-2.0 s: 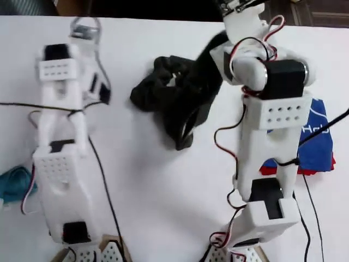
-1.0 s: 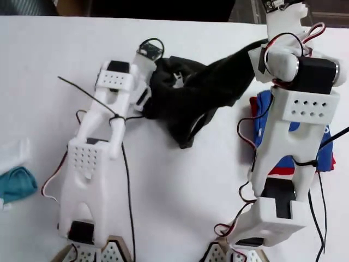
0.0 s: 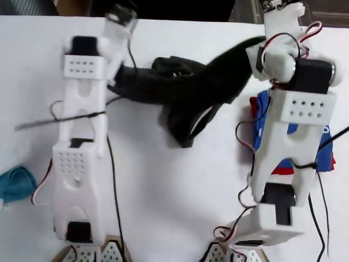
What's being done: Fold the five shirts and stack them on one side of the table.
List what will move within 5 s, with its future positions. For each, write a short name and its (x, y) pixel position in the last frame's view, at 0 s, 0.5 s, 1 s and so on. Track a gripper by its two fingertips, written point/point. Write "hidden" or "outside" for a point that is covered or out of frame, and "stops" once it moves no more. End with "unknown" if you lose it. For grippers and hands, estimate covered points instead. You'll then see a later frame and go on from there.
dark T-shirt with white print: (191, 87) (189, 100) (186, 112) (177, 111) (169, 110) (171, 125) (174, 140) (167, 142) (155, 134) (147, 132) (145, 139)
left gripper: (118, 86)/(115, 86) (76, 60)/(71, 59) (33, 33)/(28, 33) (20, 42)/(15, 41) (21, 65)/(17, 64) (13, 75)/(10, 74) (5, 85)/(3, 84) (17, 84)/(14, 83) (41, 74)/(38, 73) (60, 73)/(56, 72) (68, 86)/(65, 86)
right gripper: (255, 50)/(258, 49) (285, 56)/(292, 54) (316, 62)/(326, 60) (309, 61)/(320, 59) (294, 66)/(304, 64) (304, 87)/(316, 86) (314, 107)/(327, 108) (290, 98)/(301, 98) (242, 67)/(250, 66) (210, 55)/(215, 53) (202, 70)/(206, 68)

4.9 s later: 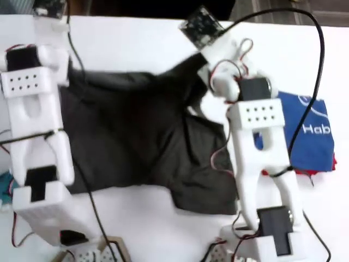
left gripper: (69, 82)/(65, 82) (67, 105)/(64, 105) (75, 109)/(71, 109) (75, 108)/(68, 108) (76, 109)/(66, 109) (75, 114)/(65, 110) (75, 118)/(64, 112) (75, 122)/(65, 117) (72, 121)/(67, 119) (67, 110)/(63, 109) (69, 115)/(65, 115)
right gripper: (202, 67)/(206, 64) (203, 83)/(207, 81) (184, 96)/(188, 93) (182, 102)/(185, 100) (181, 104)/(184, 102) (181, 104)/(184, 102) (181, 104)/(184, 102) (181, 104)/(184, 102) (181, 104)/(184, 102) (177, 94)/(181, 92) (177, 92)/(180, 89)

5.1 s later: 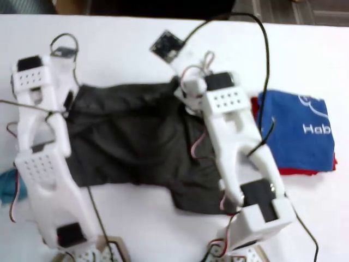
dark T-shirt with white print: (148, 141) (146, 141) (146, 141) (142, 131) (138, 122) (137, 118) (139, 111) (143, 100) (142, 97) (168, 130) (155, 130)
left gripper: (70, 117)/(66, 117) (63, 120)/(57, 118) (62, 125)/(58, 124) (46, 102)/(43, 102) (31, 80)/(28, 80) (21, 66)/(18, 66) (14, 62)/(11, 61) (7, 59)/(3, 58) (5, 54)/(2, 53) (1, 83)/(0, 82) (4, 74)/(1, 73)
right gripper: (177, 92)/(180, 90) (177, 92)/(180, 90) (177, 92)/(180, 90) (185, 70)/(189, 68) (194, 49)/(198, 47) (196, 31)/(201, 28) (218, 18)/(224, 16) (255, 9)/(263, 7) (256, 8)/(264, 5) (312, 68)/(324, 67) (278, 46)/(288, 46)

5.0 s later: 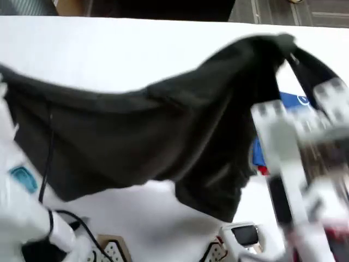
dark T-shirt with white print: (155, 130) (151, 118) (153, 131) (155, 140) (158, 144) (159, 145) (159, 146) (159, 147) (156, 140) (153, 133) (150, 123)
left gripper: (4, 74)/(1, 73) (36, 61)/(32, 60) (62, 93)/(58, 93) (68, 116)/(65, 115) (71, 133)/(68, 132) (73, 145)/(69, 144) (71, 159)/(68, 158) (73, 166)/(69, 165) (69, 139)/(65, 138) (65, 111)/(61, 111) (60, 86)/(57, 86)
right gripper: (278, 46)/(288, 46) (232, 24)/(238, 22) (219, 51)/(224, 49) (218, 82)/(222, 79) (219, 110)/(223, 108) (227, 131)/(231, 129) (229, 134)/(233, 132) (229, 135)/(233, 133) (227, 104)/(231, 102) (225, 73)/(229, 71) (225, 44)/(230, 42)

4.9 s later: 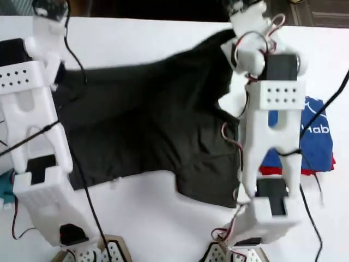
dark T-shirt with white print: (149, 122) (152, 128) (154, 134) (156, 139) (158, 142) (159, 143) stops
left gripper: (59, 84)/(56, 83) (63, 95)/(60, 94) (67, 105)/(63, 104) (70, 122)/(67, 122) (75, 141)/(71, 140) (77, 154)/(74, 153) (79, 162)/(76, 161) (79, 165)/(76, 163) (83, 170)/(75, 167) (78, 155)/(68, 152) (73, 132)/(63, 129)
right gripper: (226, 41)/(230, 39) (224, 53)/(228, 51) (222, 65)/(226, 62) (222, 87)/(226, 85) (227, 116)/(231, 114) (227, 132)/(231, 130) (230, 139)/(233, 137) (232, 148)/(236, 147) (230, 161)/(236, 159) (228, 161)/(241, 156) (227, 138)/(240, 134)

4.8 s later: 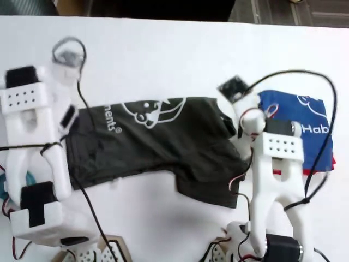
dark T-shirt with white print: (160, 145) (160, 145) (160, 145) (160, 146) (160, 146) (162, 145) (162, 144) (163, 143) (163, 142) (164, 141) (165, 139)
left gripper: (70, 132)/(59, 129) (79, 132)/(70, 130) (88, 132)/(80, 130) (85, 132)/(79, 130) (81, 130)/(77, 129) (89, 124)/(84, 123) (94, 120)/(89, 119) stops
right gripper: (230, 141)/(243, 136) (222, 134)/(234, 129) (214, 126)/(225, 122) (215, 118)/(223, 115) (217, 114)/(222, 112) (210, 114)/(217, 112) (209, 114)/(216, 111) (220, 110)/(225, 108) (219, 108)/(226, 105) (207, 105)/(214, 103) (215, 103)/(220, 101)

